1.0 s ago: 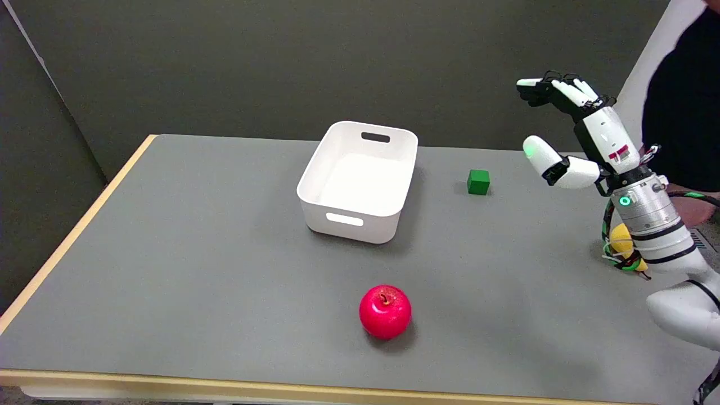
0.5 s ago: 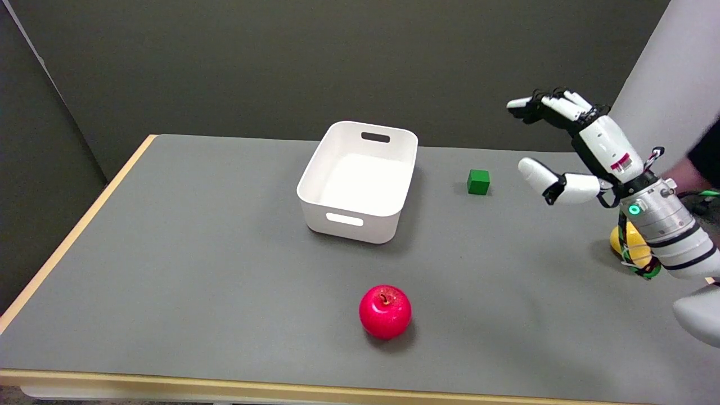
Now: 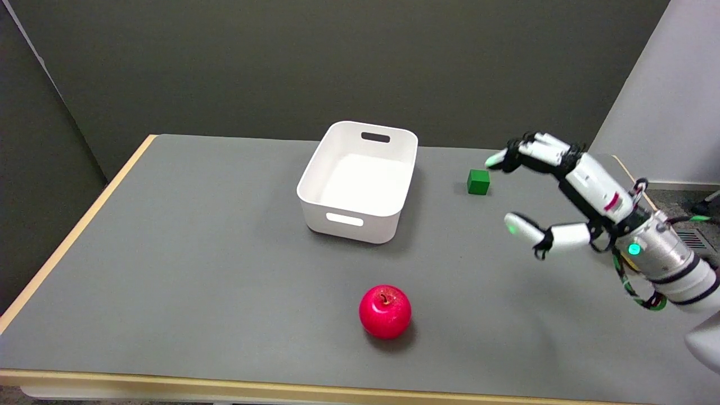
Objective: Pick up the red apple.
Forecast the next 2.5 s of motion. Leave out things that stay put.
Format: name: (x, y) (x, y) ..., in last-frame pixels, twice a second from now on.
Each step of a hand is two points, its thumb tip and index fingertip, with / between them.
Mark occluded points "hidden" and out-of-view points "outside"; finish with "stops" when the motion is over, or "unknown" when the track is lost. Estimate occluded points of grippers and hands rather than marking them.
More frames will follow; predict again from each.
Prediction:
white five-fingered robot hand: (507, 218)/(487, 164) (464, 289)/(432, 235) (412, 337)/(372, 265) (389, 344)/(349, 277) (385, 346)/(349, 284) (386, 348)/(358, 290)

